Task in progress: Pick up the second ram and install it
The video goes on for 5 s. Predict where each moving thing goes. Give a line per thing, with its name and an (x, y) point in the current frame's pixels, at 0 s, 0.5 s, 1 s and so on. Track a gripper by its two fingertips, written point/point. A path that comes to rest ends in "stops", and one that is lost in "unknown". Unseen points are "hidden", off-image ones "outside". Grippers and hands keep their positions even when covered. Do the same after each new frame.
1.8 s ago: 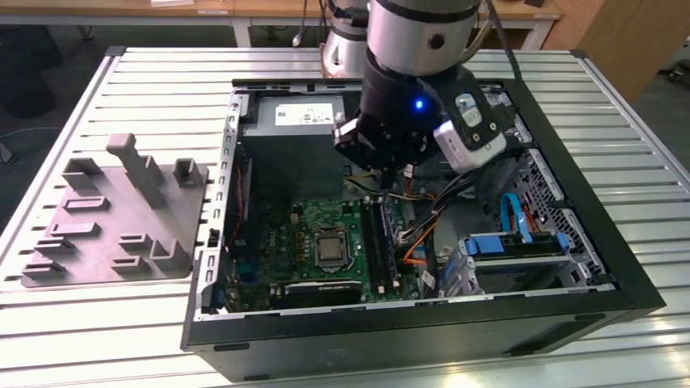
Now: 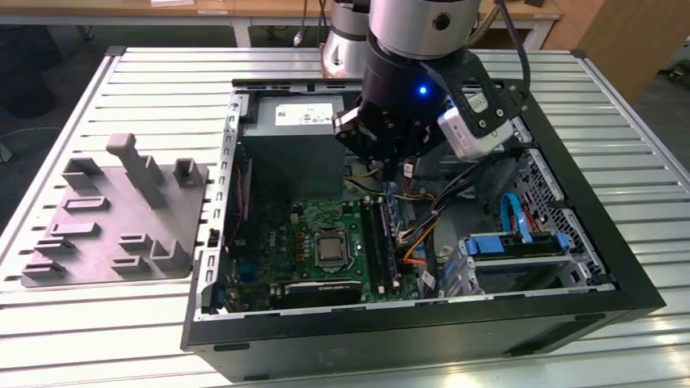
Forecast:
RAM stick: (391, 193) (391, 193) (390, 194) (390, 195) (390, 197) (389, 199) (388, 201) (388, 202) stops
gripper: (390, 182)/(388, 182) (390, 182)/(388, 182) (390, 183)/(388, 183) (389, 185)/(388, 185) (389, 185)/(388, 185) (389, 188)/(387, 188) (388, 189)/(387, 190) (388, 191)/(387, 192) stops

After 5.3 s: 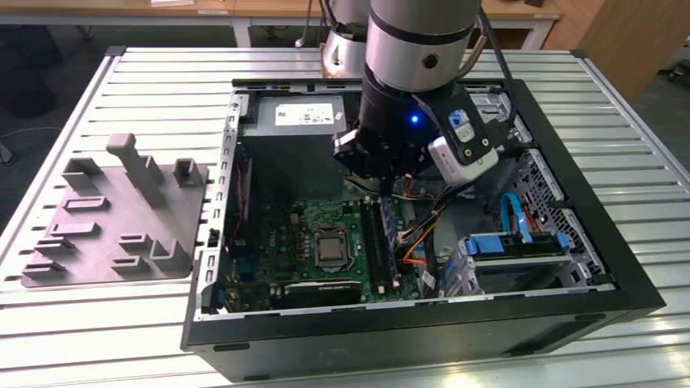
RAM stick: (387, 208) (387, 212) (386, 216) (386, 219) stops
gripper: (388, 197)/(386, 197) (387, 200)/(386, 200) (387, 207)/(386, 207) (387, 207)/(386, 207) (387, 208)/(386, 208) (387, 209)/(385, 209) stops

